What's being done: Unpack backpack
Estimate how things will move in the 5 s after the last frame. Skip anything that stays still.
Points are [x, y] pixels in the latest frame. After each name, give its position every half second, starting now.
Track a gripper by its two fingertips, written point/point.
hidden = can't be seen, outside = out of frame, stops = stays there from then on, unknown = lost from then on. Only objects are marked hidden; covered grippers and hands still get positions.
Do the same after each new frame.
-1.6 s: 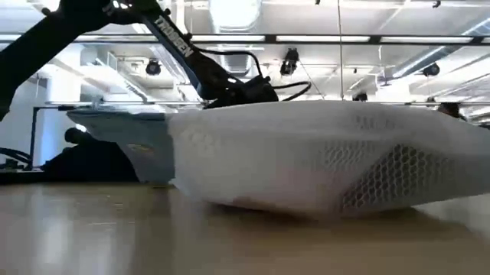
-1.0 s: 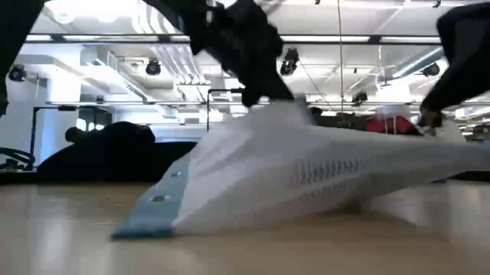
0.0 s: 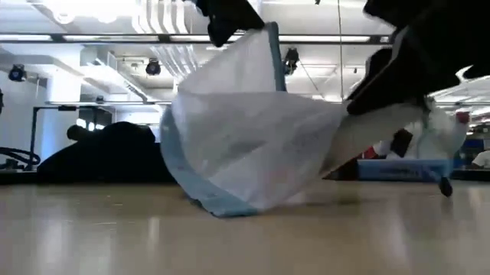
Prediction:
white mesh zipper pouch with blue trim: [279, 130] [260, 120] [241, 111] [220, 107] [234, 102] [299, 60] [330, 33] [332, 28] [324, 15] [283, 19] [247, 65]
dark navy backpack: [147, 157] [147, 157] [147, 157] [147, 157] [147, 157] [147, 157] [147, 157] [147, 157] [153, 153] [180, 150] [180, 150]
left gripper: [264, 27]/[218, 46] outside outside outside outside outside [186, 116]/[178, 114] [193, 147]/[177, 144] [214, 142]/[198, 141] [244, 99]/[240, 96] [199, 65]/[194, 66]
right gripper: [346, 101]/[348, 112] [325, 73]/[329, 83] [304, 45]/[310, 55] [282, 33]/[290, 42] [294, 46]/[302, 54] [334, 20]/[341, 27] outside outside outside outside [259, 61]/[269, 66]

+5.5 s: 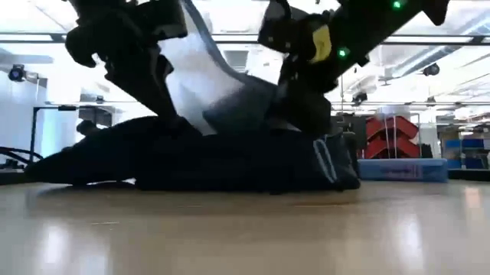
white mesh zipper pouch with blue trim: [241, 99] [241, 99] [243, 99] [253, 101] [256, 126] [253, 126] [248, 124] [241, 122] [258, 141] [264, 142] [261, 145]
dark navy backpack: [198, 157] [212, 157] [214, 157] [215, 157] [219, 154] [202, 142] [192, 139] [184, 137] [174, 131] stops
left gripper: [182, 130]/[175, 130] [153, 130]/[145, 130] [135, 145]/[121, 145] [132, 145]/[118, 150] [142, 124]/[136, 127] [139, 64]/[133, 70] [135, 45]/[130, 52] [132, 37]/[126, 44] [115, 17]/[109, 23] [109, 0]/[103, 6] [111, 0]/[105, 3]
right gripper: [268, 113]/[277, 118] [274, 113]/[284, 118] [276, 112]/[286, 118] [285, 116]/[295, 123] [314, 153]/[325, 157] [315, 140]/[325, 147] [272, 110]/[282, 117] [218, 75]/[228, 82] [236, 136]/[247, 140] [228, 118]/[239, 122] [217, 138]/[228, 141]

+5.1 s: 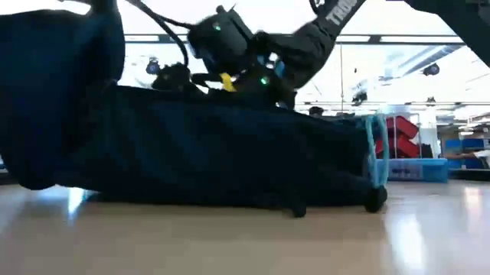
white mesh zipper pouch with blue trim: [260, 145] [279, 149] [284, 149] [290, 149] [295, 149] [295, 149] [295, 149] [295, 149] [295, 149] [285, 149] [271, 149]
dark navy backpack: [176, 134] [203, 136] [203, 139] [212, 141] [227, 143] [230, 145] [230, 145] [231, 145] [232, 145] [218, 146] [199, 147]
dark box of colored markers: hidden hidden hidden hidden hidden hidden hidden [303, 109] [273, 85] [242, 88] [229, 116]
left gripper: [111, 0]/[105, 3] [100, 8]/[94, 15] [102, 17]/[97, 25] [104, 33]/[98, 42] [102, 57]/[97, 66] [99, 73]/[94, 83] [99, 78]/[93, 88] [100, 77]/[95, 87] [104, 71]/[98, 82] [108, 61]/[103, 72] [111, 54]/[105, 64]
right gripper: [214, 141]/[226, 145] [195, 134]/[207, 137] [176, 148]/[189, 153] [197, 125]/[207, 128] [271, 93]/[282, 93] [311, 131]/[333, 128] [312, 150]/[339, 150] [307, 126]/[326, 127] [276, 82]/[269, 87] [248, 85]/[218, 92] [235, 108]/[198, 113]

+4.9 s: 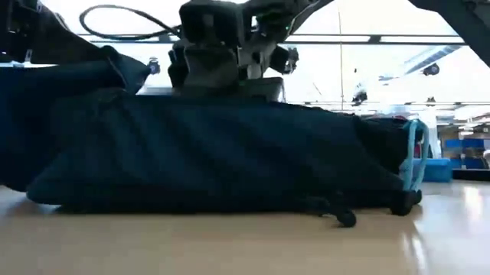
white mesh zipper pouch with blue trim: [272, 149] [268, 149] [268, 149] [268, 149] [237, 145] [237, 145] [176, 145] [165, 145] [158, 145] [148, 145] [139, 145]
dark navy backpack: [199, 147] [199, 147] [199, 147] [199, 147] [188, 151] [188, 153] [157, 157] [153, 157] [147, 159] [142, 159] [136, 160]
dark box of colored markers: [228, 113] [234, 126] [236, 131] [236, 131] hidden hidden hidden hidden hidden hidden hidden
left gripper: [111, 53]/[106, 63] [110, 56]/[105, 66] [103, 56]/[98, 66] [103, 59]/[98, 70] [105, 66]/[100, 76] [100, 86]/[93, 96] [69, 111]/[57, 118] [65, 115]/[54, 122] [65, 113]/[54, 121] [56, 107]/[44, 115] [41, 110]/[30, 117]
right gripper: [234, 111]/[195, 121] [241, 95]/[211, 81] [245, 101]/[214, 95] [254, 118]/[245, 118] [245, 115]/[232, 115] [249, 95]/[236, 88] [230, 115]/[214, 115] [226, 115]/[211, 115] [194, 108]/[182, 108] [185, 107]/[173, 107] [190, 107]/[178, 107]

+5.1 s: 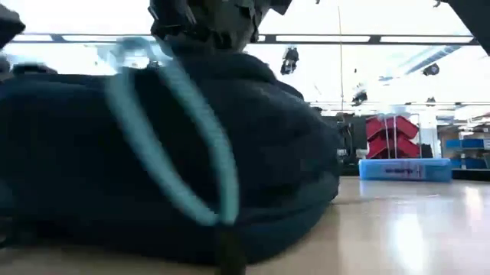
dark navy backpack: [134, 160] [118, 148] [117, 143] [121, 141] [122, 141] [122, 140] [122, 138] [124, 137] [126, 138] [129, 139] [132, 139]
right gripper: [191, 107]/[180, 107] [214, 107]/[202, 107] [211, 100]/[200, 100] [207, 93]/[195, 93] [209, 94]/[197, 94] [207, 93]/[195, 93] [197, 85]/[186, 85] [198, 87]/[187, 87] [182, 83]/[171, 83] [161, 76]/[149, 76] [174, 76]/[163, 76]

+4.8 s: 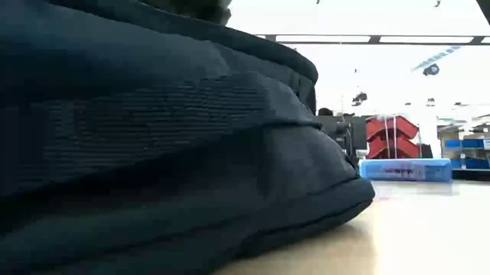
dark navy backpack: [130, 139] [135, 138] [140, 136] [146, 133] [150, 132] [152, 134] [153, 136] [156, 135] [159, 134] stops
light blue plastic pencil case: [403, 170] [403, 170] [403, 170] [403, 170] [403, 170] [403, 170] [403, 170] [398, 170] [393, 170] [390, 170] hidden
right gripper: [172, 76]/[161, 76] [178, 76]/[166, 76] outside outside outside outside [268, 84]/[253, 84] [318, 113]/[301, 113] [368, 143]/[350, 142] [388, 153]/[371, 148] [367, 137]/[356, 126]

